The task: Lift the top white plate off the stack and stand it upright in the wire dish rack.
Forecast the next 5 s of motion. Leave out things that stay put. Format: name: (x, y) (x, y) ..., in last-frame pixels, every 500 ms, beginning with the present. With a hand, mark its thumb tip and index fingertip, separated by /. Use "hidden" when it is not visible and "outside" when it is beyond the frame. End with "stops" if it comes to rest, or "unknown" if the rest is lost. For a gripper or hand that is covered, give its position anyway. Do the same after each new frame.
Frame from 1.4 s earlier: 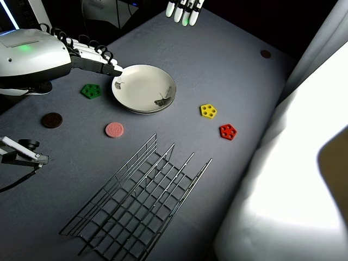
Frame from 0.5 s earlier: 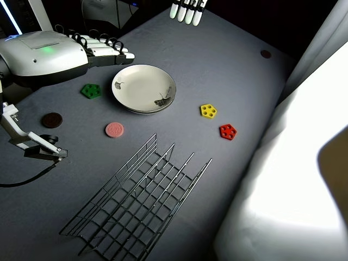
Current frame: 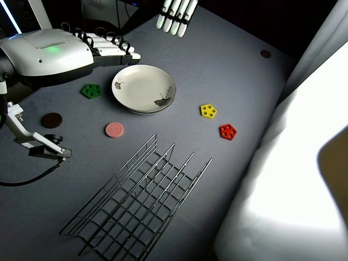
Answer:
white plate with butterfly print: (144, 88) (144, 88) (144, 88) (144, 88) (144, 88) (144, 88) (144, 88) (142, 90) (135, 94) (132, 96) (131, 96)
left robot hand: (66, 73)/(132, 51) (65, 69)/(131, 47) (64, 64)/(130, 44) (62, 61)/(129, 41) (59, 62)/(127, 41) (57, 65)/(124, 42) (57, 72)/(124, 46) (59, 84)/(124, 47) (67, 92)/(127, 50) (80, 102)/(136, 60) (88, 115)/(139, 75)
right robot hand: (155, 0)/(159, 27) (149, 10)/(152, 40) (144, 20)/(145, 53) (140, 30)/(140, 65) (147, 38)/(146, 73) (150, 43)/(148, 77) (148, 41)/(145, 76) (146, 43)/(142, 77) (139, 49)/(135, 83) (135, 53)/(130, 87) (134, 54)/(129, 89)

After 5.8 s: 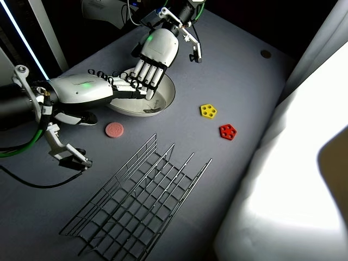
white plate with butterfly print: (131, 97) (131, 97) (130, 97) (133, 95) (141, 90) (150, 85) (165, 79) (182, 72) (190, 76) (190, 73) (189, 70)
left robot hand: (95, 120)/(140, 86) (100, 119)/(141, 90) (108, 116)/(138, 95) (117, 109)/(136, 93) (128, 100)/(144, 84) (138, 95)/(154, 78) (152, 88)/(168, 69) (166, 81)/(184, 61) (171, 83)/(191, 62) (172, 80)/(193, 61) (171, 77)/(195, 59)
right robot hand: (134, 54)/(129, 89) (133, 55)/(129, 89) (133, 55)/(129, 89) (137, 54)/(136, 90) (148, 48)/(155, 85) (160, 34)/(179, 71) (175, 22)/(199, 58) (189, 12)/(216, 49) (182, 17)/(208, 53) (179, 20)/(206, 53) (177, 22)/(204, 53)

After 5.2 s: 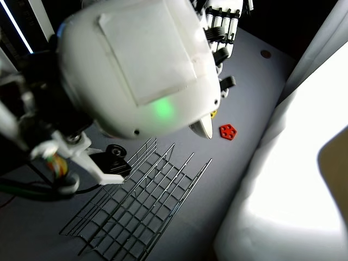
white plate with butterfly print: (189, 70) (186, 79) (178, 111) (169, 129) (158, 136) (148, 144) (140, 154) (139, 163) (147, 169) (148, 177) (149, 181)
left robot hand: (171, 76)/(196, 59) (169, 82)/(195, 63) (162, 105)/(188, 92) (152, 117)/(180, 105) (141, 120)/(170, 108) (130, 124)/(161, 111) (123, 133)/(152, 120) (121, 141)/(149, 130) (128, 142)/(158, 138) (130, 150)/(161, 150) (132, 156)/(162, 159)
right robot hand: (176, 22)/(203, 53) (176, 23)/(203, 53) (176, 23)/(202, 53) (175, 23)/(201, 53) (174, 23)/(200, 52) (174, 23)/(200, 52) (173, 26)/(198, 56) (172, 27)/(196, 57) (173, 27)/(196, 57) (172, 27)/(196, 56) (166, 18)/(186, 48)

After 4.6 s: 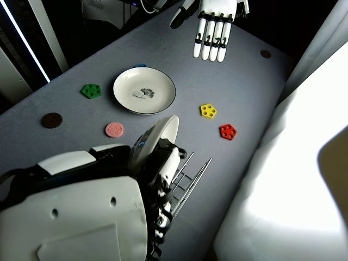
white plate with butterfly print: (148, 178) (149, 182) (151, 179) (149, 190) (148, 188) (148, 189) (151, 191) (154, 193) (148, 198) stops
wire dish rack: (138, 201) (138, 201) (136, 200) (135, 198) (135, 198) (136, 199) (141, 201) (146, 202) (141, 202) stops
left robot hand: (130, 152)/(162, 152) (132, 157)/(163, 161) (137, 155)/(165, 160) (136, 169)/(163, 172) (138, 168)/(162, 170) (138, 170)/(162, 171) (139, 162)/(179, 166) (141, 154)/(197, 160) (139, 160)/(203, 153) (133, 158)/(207, 144) (127, 148)/(196, 120)
right robot hand: (172, 27)/(196, 56) (164, 16)/(183, 46) (158, 14)/(173, 43) stops

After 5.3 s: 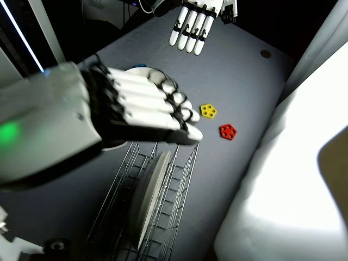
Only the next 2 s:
left robot hand: (124, 141)/(189, 106) (97, 117)/(154, 86) (86, 108)/(144, 83) (79, 95)/(138, 67) (73, 81)/(130, 46)
right robot hand: (157, 15)/(172, 44) (157, 17)/(172, 47) (155, 16)/(168, 48) (150, 12)/(161, 45) (146, 7)/(155, 41)

